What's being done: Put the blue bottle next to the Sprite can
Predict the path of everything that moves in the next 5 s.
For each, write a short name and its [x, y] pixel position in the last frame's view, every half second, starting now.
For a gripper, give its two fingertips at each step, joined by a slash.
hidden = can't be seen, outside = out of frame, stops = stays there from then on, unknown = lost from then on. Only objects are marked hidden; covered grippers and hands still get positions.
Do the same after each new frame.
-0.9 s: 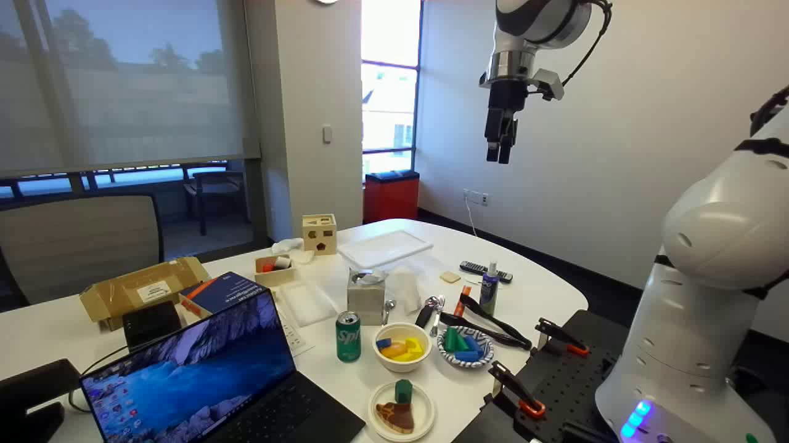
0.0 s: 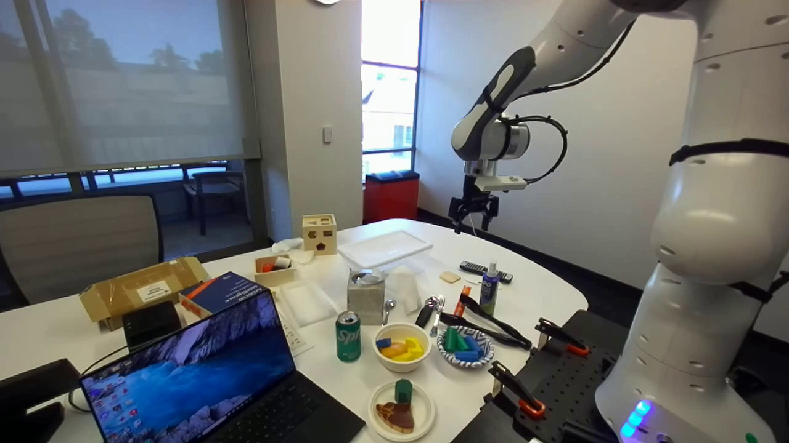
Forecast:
blue spray bottle: [488, 292] [488, 292] [488, 292] [488, 292] [488, 292] [488, 292] [480, 284] [469, 275] [459, 266] [434, 270] [409, 274]
gripper: [483, 230]/[459, 232] [493, 249]/[466, 250] [502, 257]/[474, 257] [505, 268]/[477, 267] [505, 274]/[478, 272] [501, 278]/[482, 277] [499, 278]/[483, 277] [487, 273]/[471, 272] [469, 255]/[453, 254] [448, 246]/[432, 249] [418, 253]/[403, 258]

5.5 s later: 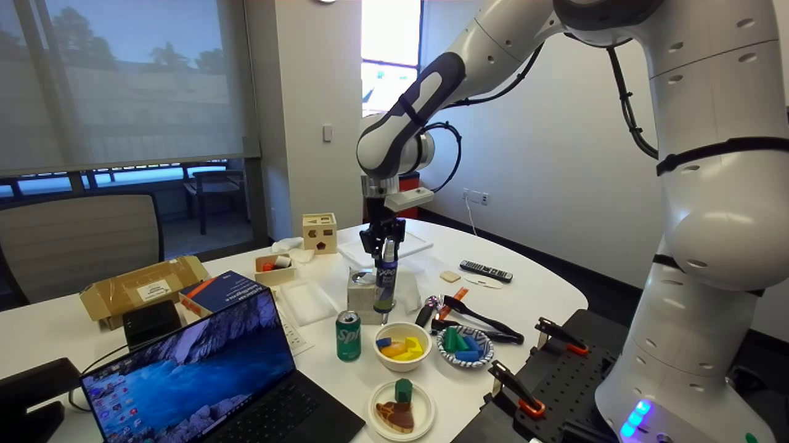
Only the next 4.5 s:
blue spray bottle: [386, 278] [371, 289] [367, 293] [364, 301] stops
gripper: [393, 261]/[379, 268] [376, 271]/[364, 279] [373, 274]/[362, 284] [368, 284]/[357, 293] [370, 290]/[359, 299] [373, 282]/[357, 297] [371, 278]/[355, 292] [392, 238]/[374, 247] [412, 224]/[392, 230] [416, 231]/[395, 236]

